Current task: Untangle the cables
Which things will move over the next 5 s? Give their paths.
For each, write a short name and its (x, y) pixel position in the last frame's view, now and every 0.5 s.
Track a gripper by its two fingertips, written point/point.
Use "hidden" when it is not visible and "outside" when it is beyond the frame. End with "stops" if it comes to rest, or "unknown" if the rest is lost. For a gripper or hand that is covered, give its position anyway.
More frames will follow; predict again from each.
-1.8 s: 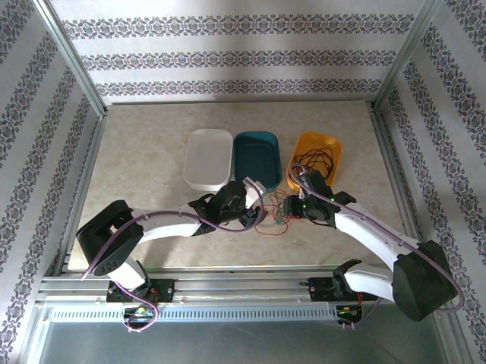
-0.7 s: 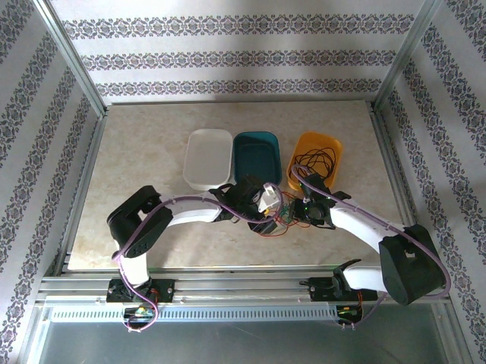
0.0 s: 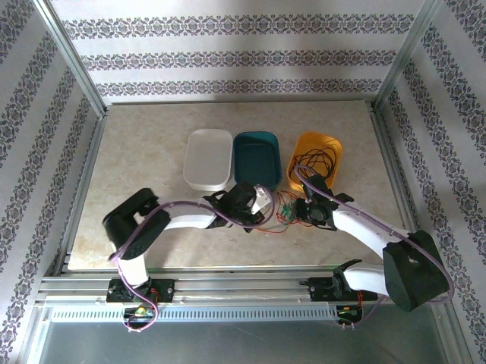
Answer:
red cable: (276, 215) (274, 188) (259, 169) (241, 154) (208, 123) (183, 101) (211, 130) (239, 160) (261, 158) (260, 162) (256, 163)
long green cable: (288, 212) (295, 208) (297, 206) (298, 209) stops
robot's left gripper: (262, 217)/(262, 217) (243, 146)/(243, 146) (206, 107)/(206, 107) (170, 88)/(170, 88) (144, 26)/(144, 26) (172, 40)/(172, 40) (190, 39)/(190, 39) (244, 112)/(244, 112) (289, 144)/(289, 144) (266, 165)/(266, 165) (252, 161)/(254, 161)
robot's right gripper: (296, 212)/(305, 215) (301, 213)/(309, 216) (302, 213)/(311, 216) (303, 214)/(313, 218) (306, 212)/(314, 215) stops

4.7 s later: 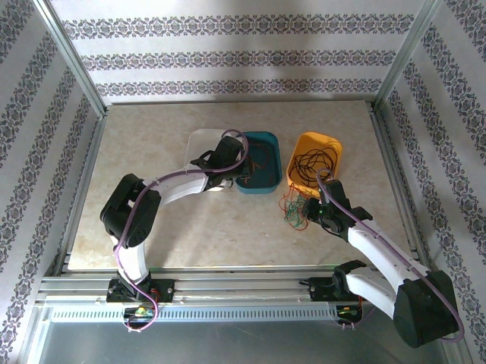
red cable: (293, 206) (293, 206) (293, 206) (293, 206) (292, 198) (285, 183) (266, 154) (257, 147) (257, 149) stops
robot's left gripper: (251, 168)/(251, 168) (249, 156)/(264, 157) (278, 172)/(290, 184) (292, 186)/(297, 192) (291, 191)/(291, 191) (287, 181)/(287, 181) (251, 126)/(251, 126) (248, 108)/(248, 108) (253, 141)/(253, 141) (247, 139)/(265, 145) (277, 156)/(291, 172)
robot's right gripper: (306, 208)/(314, 212) (306, 208)/(314, 212) (311, 201)/(319, 205) (311, 200)/(319, 204) (302, 204)/(311, 208) (298, 209)/(305, 212) (301, 212)/(308, 215) (296, 197)/(304, 201) (298, 195)/(305, 199) (300, 193)/(308, 197) (303, 197)/(311, 202)

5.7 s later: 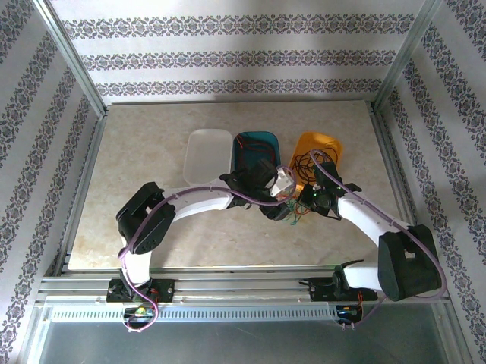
red cable: (295, 206) (295, 204) (294, 203) (294, 202) (293, 200) (284, 190) (267, 168) (259, 154) (263, 157) (264, 159) (262, 161)
robot's left gripper: (274, 193)/(286, 210) (270, 187)/(281, 201) (274, 195)/(280, 207) (271, 197)/(278, 208) (275, 203)/(275, 204) (265, 176)/(265, 176) (238, 155)/(238, 155) (235, 143)/(235, 143) (247, 148)/(256, 149) (245, 143)/(267, 154) (272, 193)/(282, 210)
robot's right gripper: (303, 201)/(303, 201) (305, 203)/(305, 203) (301, 202)/(301, 202) (303, 201)/(303, 201) (303, 199)/(303, 199) (313, 208)/(313, 208) (318, 220)/(318, 220) (315, 216)/(315, 216) (311, 207)/(311, 207) (311, 207)/(311, 207) (306, 206)/(306, 206)

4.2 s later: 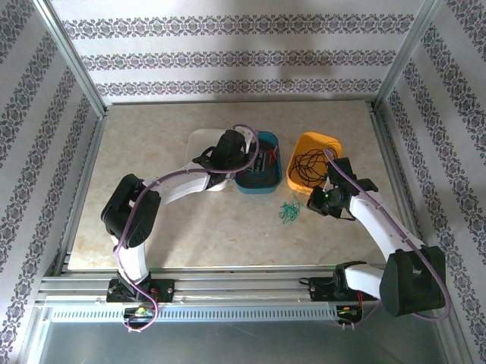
long green cable: (290, 211) (288, 210) (286, 210) (287, 211) (287, 212) (287, 214) (287, 215) (287, 217) (287, 218) (280, 214) (275, 209)
short green cable: (291, 212) (290, 212) (290, 211) (293, 209) (296, 211) (300, 215) (303, 219) (302, 221) (302, 222) (292, 218) (285, 214)
robot's left gripper: (247, 150)/(266, 156) (251, 152)/(270, 165) (277, 205)/(286, 222) (284, 215)/(284, 215) (267, 213)/(268, 214) (257, 218)/(259, 221) (244, 214)/(252, 227) (256, 200)/(266, 213) (254, 203)/(264, 216) (259, 197)/(271, 213) (265, 208)/(266, 209)
robot's right gripper: (311, 207)/(311, 207) (307, 208)/(307, 208) (306, 204)/(306, 204) (312, 201)/(312, 201) (346, 211)/(346, 211) (347, 216)/(347, 216) (328, 213)/(333, 217) (303, 205)/(314, 208) (292, 213)/(292, 213) (283, 204)/(283, 204) (281, 198)/(281, 198)

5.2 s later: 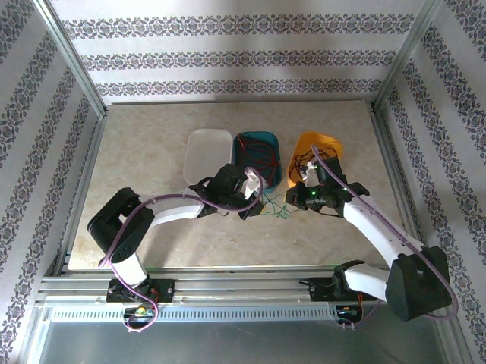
long green cable: (274, 207) (280, 210) (270, 207) (256, 206) (255, 207) (254, 207) (255, 208) (246, 206) (247, 209) (247, 212) (248, 213)
short green cable: (285, 212) (302, 213) (302, 216) (290, 210) (303, 211) (317, 212) (334, 214) (359, 218) (319, 197) (281, 196) (264, 191)
robot's left gripper: (263, 207)/(264, 207) (253, 218)/(253, 219) (238, 208)/(238, 208) (230, 212)/(231, 212) (227, 211)/(227, 211) (217, 207)/(218, 208) (214, 208)/(215, 209) (208, 212)/(209, 212) (216, 210)/(231, 217) (249, 190)/(260, 197) (259, 191)/(259, 192)
robot's right gripper: (286, 199)/(286, 199) (312, 204)/(312, 204) (334, 217)/(334, 217) (306, 208)/(316, 212) (292, 207)/(292, 207) (318, 210)/(318, 210) (347, 214)/(347, 214) (370, 222)/(370, 222) (328, 195)/(328, 195) (282, 188)/(282, 188) (266, 186)/(266, 186)

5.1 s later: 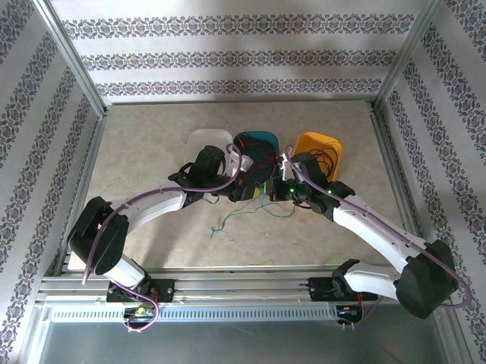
short green cable: (261, 190) (251, 190) (256, 185) (255, 187) (242, 172) (223, 154) (216, 156) (210, 156) stops
robot's left gripper: (258, 192)/(258, 192) (254, 198)/(254, 198) (252, 193)/(252, 193) (252, 191)/(252, 191) (239, 177)/(239, 177) (212, 152)/(212, 152) (205, 153)/(217, 150) (204, 168)/(223, 172) (210, 205)/(228, 213) (224, 200)/(239, 214) (246, 198)/(259, 211)
robot's right gripper: (266, 187)/(266, 187) (258, 190)/(265, 191) (255, 194)/(260, 195) (255, 193)/(258, 194) (265, 188)/(265, 188) (275, 192)/(279, 193) (272, 196)/(277, 197) (275, 194)/(280, 196) (273, 194)/(281, 196) (285, 204)/(293, 206) (286, 204)/(286, 204)

